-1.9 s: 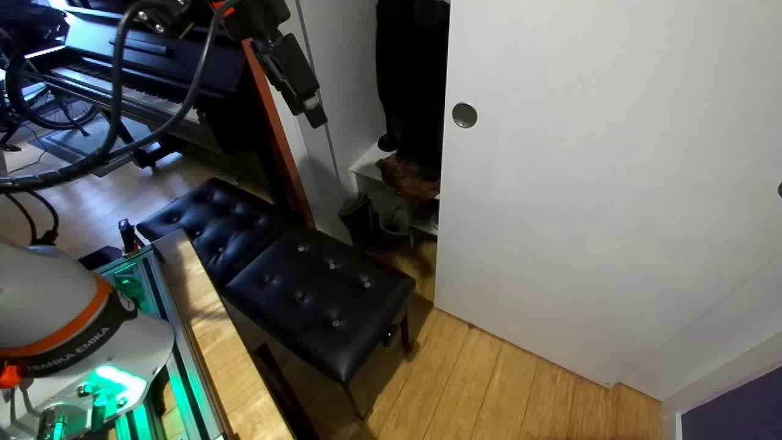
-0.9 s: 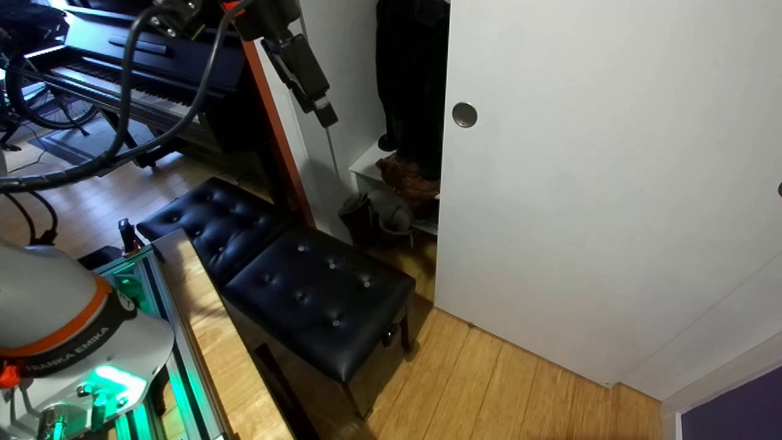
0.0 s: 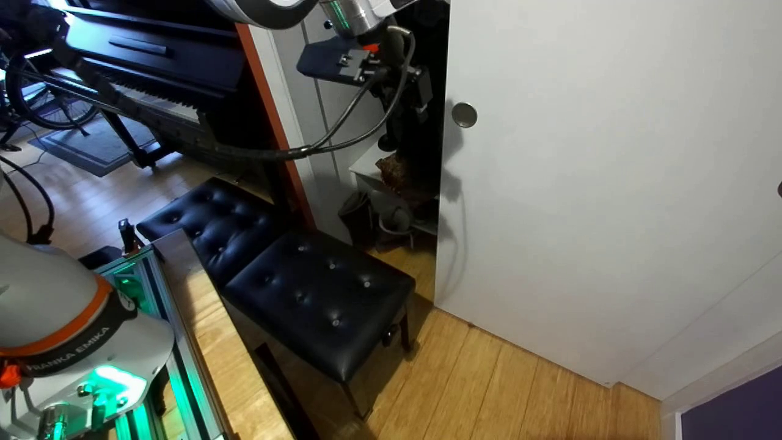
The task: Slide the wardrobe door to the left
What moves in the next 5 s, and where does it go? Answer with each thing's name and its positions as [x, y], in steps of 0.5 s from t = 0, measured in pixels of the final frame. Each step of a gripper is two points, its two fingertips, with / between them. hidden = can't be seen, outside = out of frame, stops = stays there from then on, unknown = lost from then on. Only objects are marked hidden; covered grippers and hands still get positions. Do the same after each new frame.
white sliding wardrobe door: [606, 174] [606, 174] [606, 174] [606, 174] [606, 174] [606, 174] [606, 174] [605, 174] [598, 171] [574, 163] [538, 153]
gripper: [424, 121]/[400, 116] [432, 122]/[428, 122] [439, 124]/[439, 124] [440, 121]/[440, 121] [453, 122]/[453, 122] [459, 120]/[458, 119] [457, 118]/[457, 118] [456, 118]/[456, 118] [452, 116]/[452, 116] [422, 109]/[421, 109] [385, 101]/[384, 101]

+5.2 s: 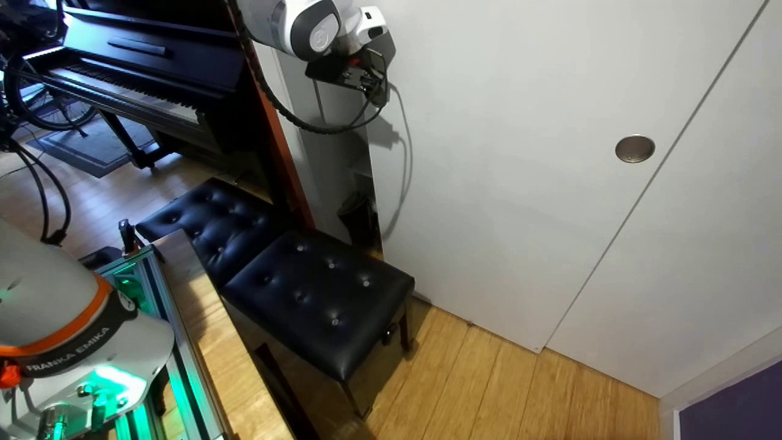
white sliding wardrobe door: [523, 149] [493, 146] [483, 145] [473, 144] [468, 143] [457, 142] [439, 140] [423, 138] stops
gripper: [372, 98]/[372, 98] [351, 94]/[350, 94] [336, 91]/[336, 91] [333, 90]/[333, 90] [332, 90]/[332, 90] [329, 89]/[329, 89] [307, 85]/[306, 85] [293, 90]/[293, 90] [292, 93]/[291, 93] [292, 90]/[285, 90] [290, 89]/[266, 88]

